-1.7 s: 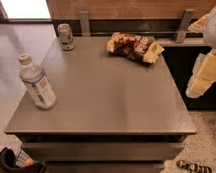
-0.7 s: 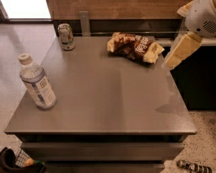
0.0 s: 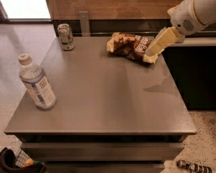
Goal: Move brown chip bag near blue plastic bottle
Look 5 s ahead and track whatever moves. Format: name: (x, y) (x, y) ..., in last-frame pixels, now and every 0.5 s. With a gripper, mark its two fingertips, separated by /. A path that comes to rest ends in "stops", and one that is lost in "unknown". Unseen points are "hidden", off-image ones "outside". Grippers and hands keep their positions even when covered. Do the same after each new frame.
robot gripper with yellow fingers: (148, 53)/(168, 12) (146, 53)/(167, 12) (141, 52)/(160, 14) (135, 50)/(152, 18) (129, 48)/(143, 21) (123, 48)/(137, 24) (121, 52)/(133, 31) (121, 56)/(131, 39) (123, 55)/(130, 43) (124, 53)/(129, 43) (124, 53)/(129, 43)

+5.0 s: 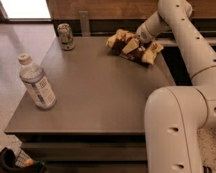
brown chip bag: (134, 47) (134, 47) (134, 47) (134, 47) (134, 47) (135, 44) (136, 36) (137, 29) (138, 27) (129, 36) (118, 50)
robot gripper with yellow fingers: (124, 53)/(129, 43) (124, 52)/(129, 43) (124, 52)/(129, 43) (124, 52)/(129, 43) (124, 52)/(129, 43) (125, 47)/(130, 38) (127, 40)/(131, 30) (127, 33)/(132, 23) (127, 32)/(132, 22) (118, 43)/(124, 31) (109, 58)/(114, 45)

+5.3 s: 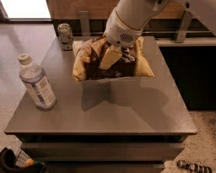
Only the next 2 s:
brown chip bag: (111, 59) (106, 66) (105, 68) (109, 81) (114, 94)
robot gripper with yellow fingers: (103, 68)/(108, 54) (98, 76)/(103, 61) (96, 79)/(100, 64) (97, 83)/(96, 56) (98, 88)/(92, 48)

